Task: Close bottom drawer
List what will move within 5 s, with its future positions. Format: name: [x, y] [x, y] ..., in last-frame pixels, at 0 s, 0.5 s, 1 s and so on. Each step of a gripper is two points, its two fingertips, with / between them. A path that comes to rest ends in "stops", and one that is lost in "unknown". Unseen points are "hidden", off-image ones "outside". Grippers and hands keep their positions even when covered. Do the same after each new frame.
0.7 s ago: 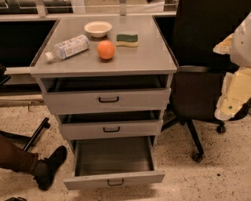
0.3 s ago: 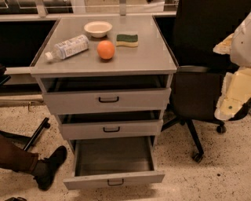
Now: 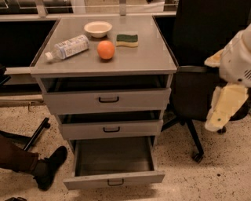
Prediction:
robot gripper: [205, 63]/[210, 128] [179, 99]/[184, 154] [164, 118]/[169, 168] [150, 133]/[157, 181] [129, 152]/[142, 196] [130, 156]/[142, 198] [130, 161]/[141, 199] [131, 167]/[141, 199] [131, 173]/[141, 199] [133, 177]/[143, 199] [137, 178]/[148, 199]

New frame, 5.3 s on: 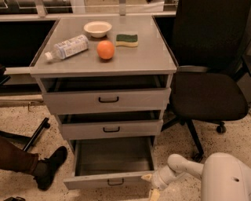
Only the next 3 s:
grey drawer with black handle: [114, 162] [114, 156] [113, 148] [113, 147] [113, 146] [113, 142] [113, 137]
robot gripper: [142, 177]/[151, 199] [141, 172]/[149, 199] [140, 164]/[148, 191] [138, 162]/[147, 190] [135, 159]/[144, 186] [135, 149]/[144, 174] [136, 140]/[144, 168]

